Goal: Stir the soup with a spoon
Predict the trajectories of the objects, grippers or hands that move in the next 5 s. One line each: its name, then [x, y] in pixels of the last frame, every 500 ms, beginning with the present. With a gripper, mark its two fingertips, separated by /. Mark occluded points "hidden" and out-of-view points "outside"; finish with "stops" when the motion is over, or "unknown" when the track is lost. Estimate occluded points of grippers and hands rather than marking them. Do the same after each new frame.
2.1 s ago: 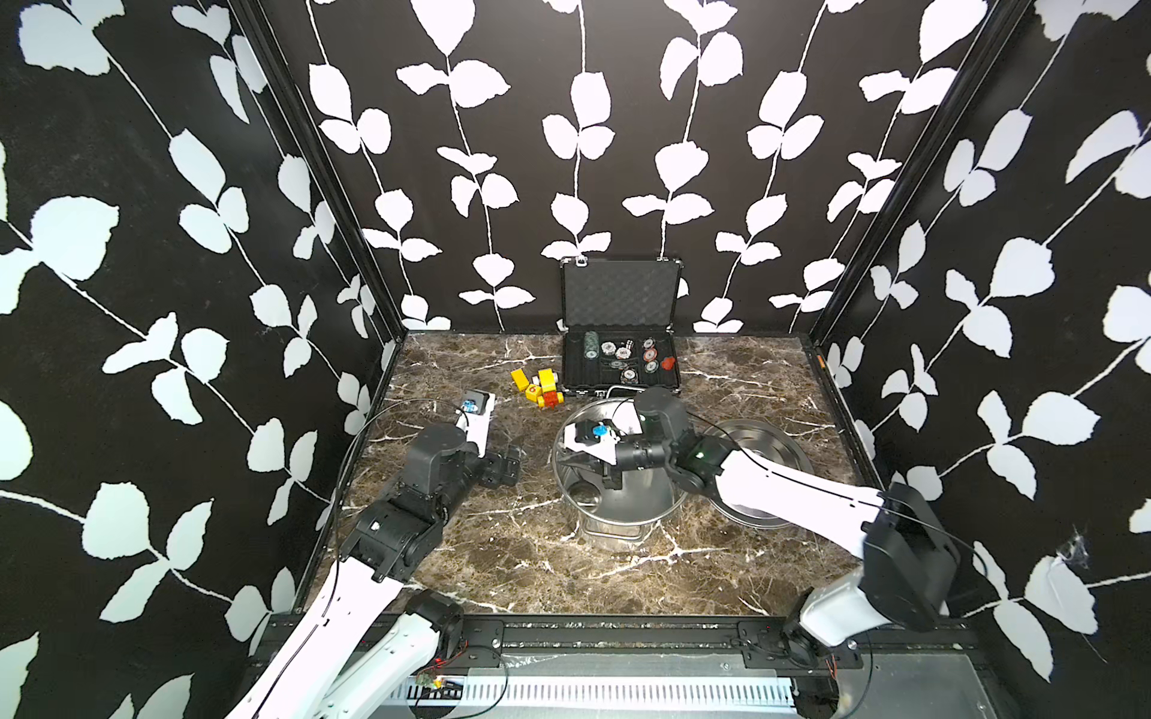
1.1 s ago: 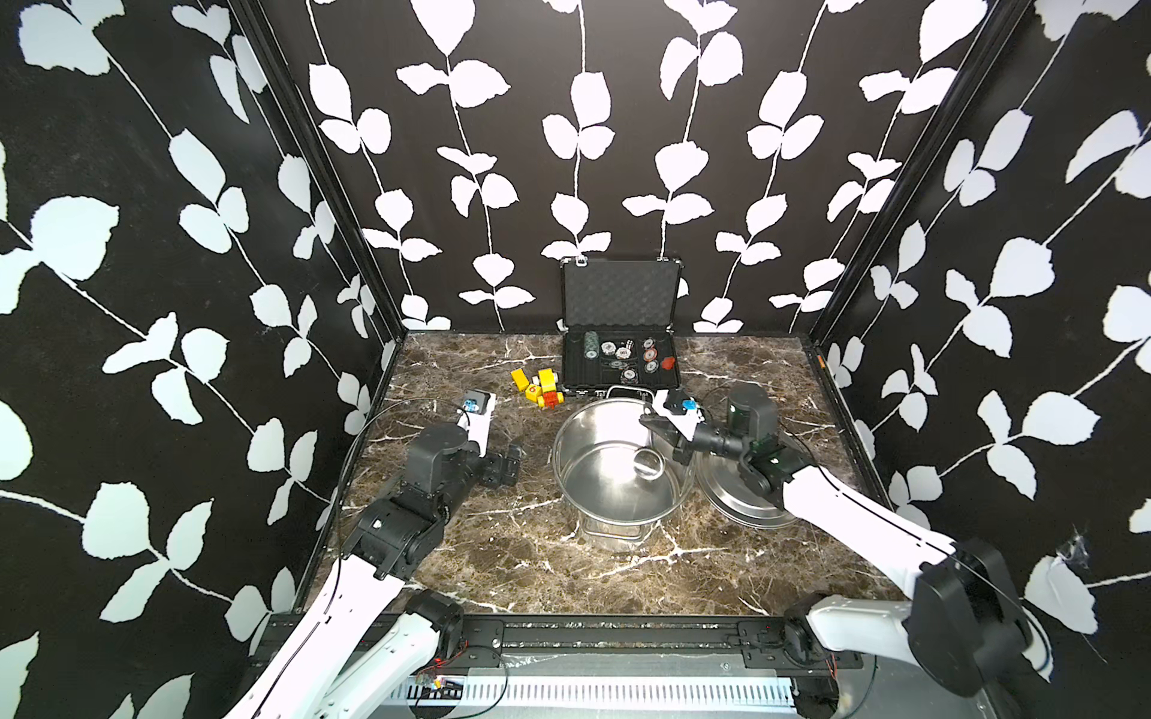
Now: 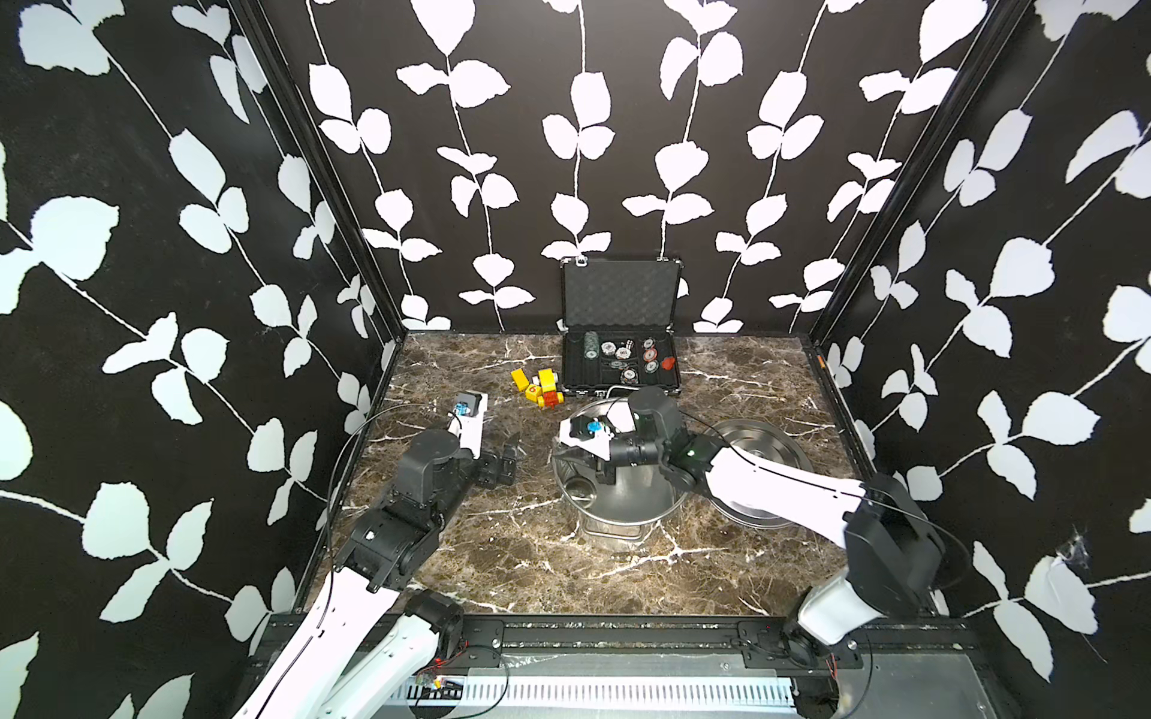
metal ladle: [570, 471] [615, 461] [655, 454] [629, 488] [580, 474] [605, 433] [650, 454] [613, 486] [570, 470] [613, 438] [658, 464]
right gripper: [559, 455]/[559, 460] [608, 441]/[608, 446] [651, 431]/[651, 436] [624, 469]/[624, 474] [572, 458]/[572, 464] [599, 412]/[599, 418] [643, 431]/[643, 437] [604, 471]/[604, 476] [560, 456]/[560, 461] [607, 417]/[607, 422] [655, 444]/[655, 449]

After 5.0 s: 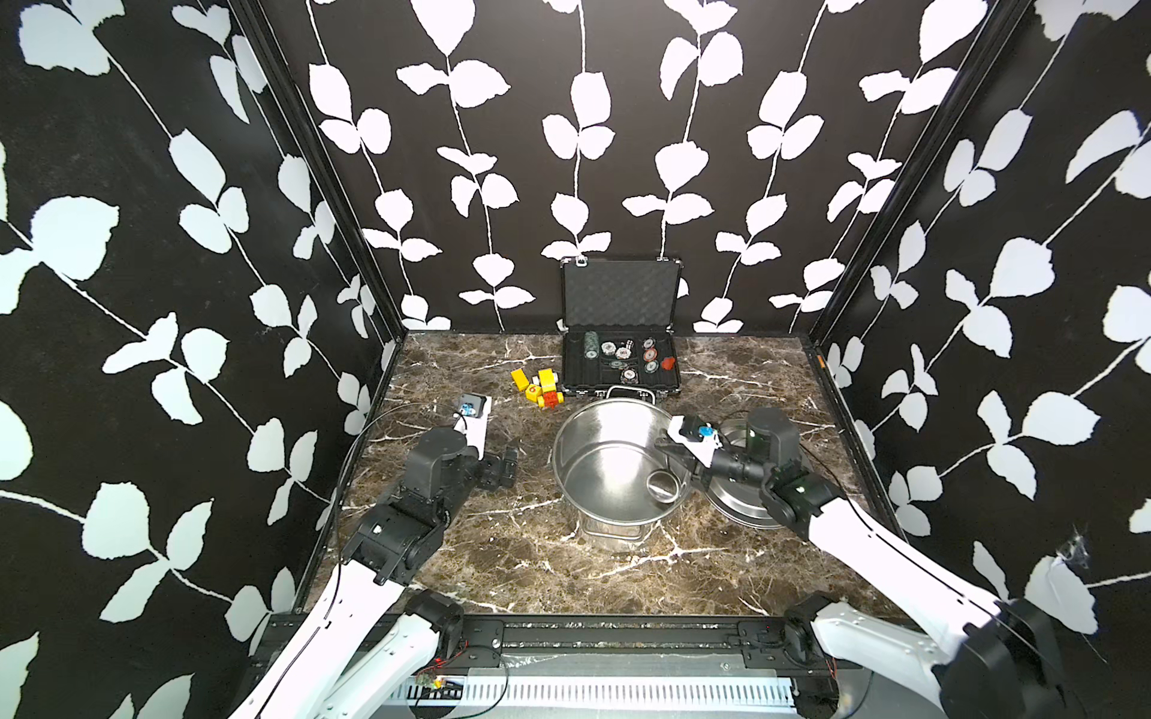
metal ladle: [658, 464] [631, 498] [574, 491] [610, 447] [639, 459] [626, 492] [582, 474] [604, 435] [639, 456] [631, 491] [590, 484]
right gripper: [655, 444]/[655, 449] [624, 482]/[624, 487] [563, 484]/[563, 489] [603, 430]/[603, 435] [633, 440]/[633, 445] [620, 475]/[620, 481] [576, 459]/[576, 465] [601, 412]/[601, 417] [638, 434]/[638, 439] [629, 473]/[629, 479] [581, 471]/[581, 477]

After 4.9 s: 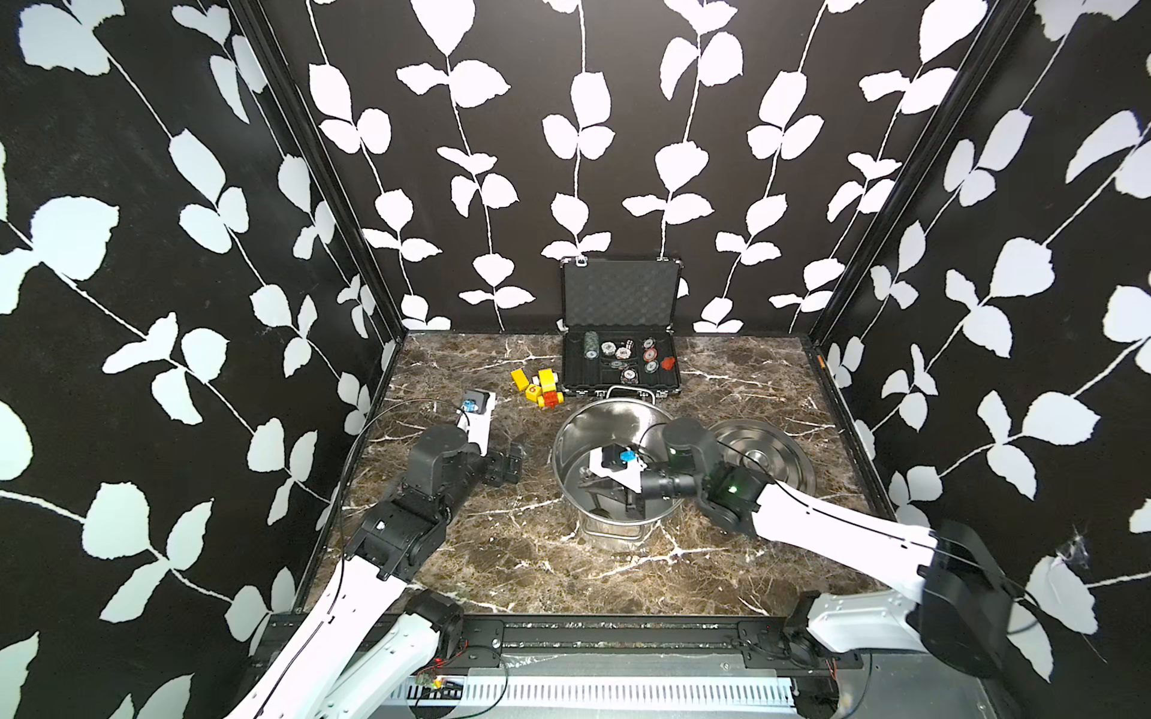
metal ladle: [592, 496] [584, 453] [639, 444] [650, 480] [609, 501] [572, 485] [575, 448] [617, 444] [651, 460] [647, 480] [592, 481]
right gripper: [583, 485]/[583, 491] [578, 433]/[578, 438] [636, 421]/[636, 426] [651, 461]/[651, 466] [601, 488]/[601, 493] [560, 474]/[560, 479] [568, 429]/[568, 434] [611, 423]/[611, 429] [647, 437]/[647, 442] [645, 461]/[645, 466] [582, 467]/[582, 472]

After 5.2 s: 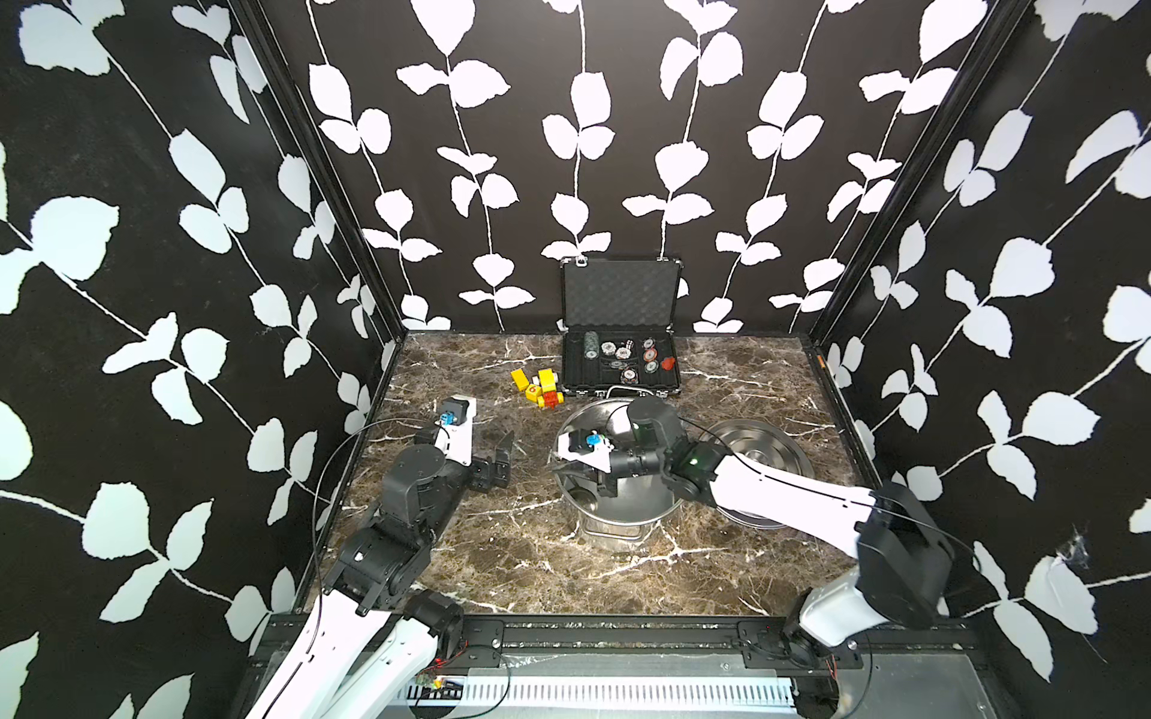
metal ladle: [570, 482] [594, 437] [645, 442] [643, 486] [605, 496] [592, 494] [595, 480] [586, 464] [586, 462] [584, 462] [554, 468]
left gripper: [509, 431]/[514, 444] [506, 433]/[511, 445] [513, 433]/[518, 446] [522, 432]/[527, 444] [525, 439]/[530, 450] [530, 442]/[537, 453] [562, 426]/[573, 434] [588, 430]/[593, 442] [591, 435]/[594, 444] [597, 435]/[599, 442] [562, 445]/[565, 450]
right gripper: [558, 469]/[558, 475] [589, 417]/[589, 422] [642, 418]/[642, 423] [639, 467]/[639, 472] [598, 485]/[598, 490] [585, 492]/[585, 499] [583, 504]/[583, 512] [574, 496]/[574, 503] [574, 494]/[574, 502] [574, 491]/[574, 502] [638, 445]/[631, 483]

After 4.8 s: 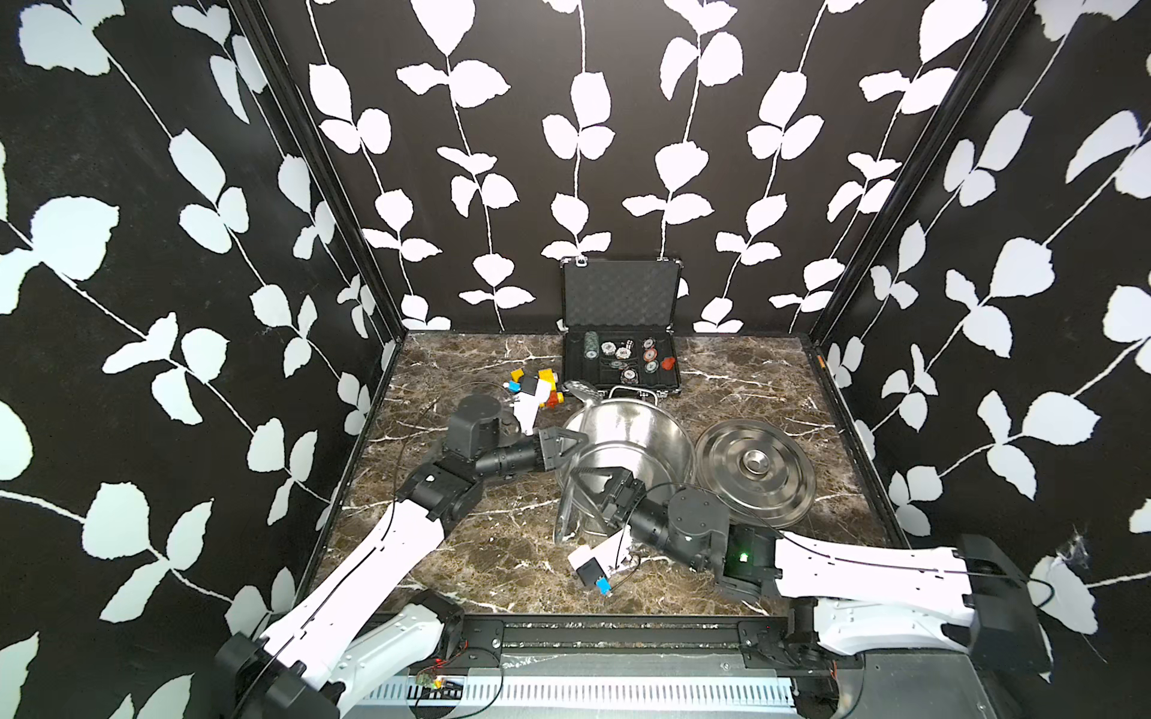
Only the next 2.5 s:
metal ladle: [574, 457] [515, 491] [523, 502] stops
left gripper: [584, 435]/[586, 440] [518, 464]/[521, 471] [525, 475]/[529, 482] [520, 472]/[525, 483] [514, 466]/[519, 480] [505, 450]/[507, 465]
right gripper: [583, 469]/[586, 507] [748, 396]/[719, 434] [788, 421]/[732, 442] [782, 436]/[738, 445] [775, 448]/[743, 448] [767, 452]/[743, 450]

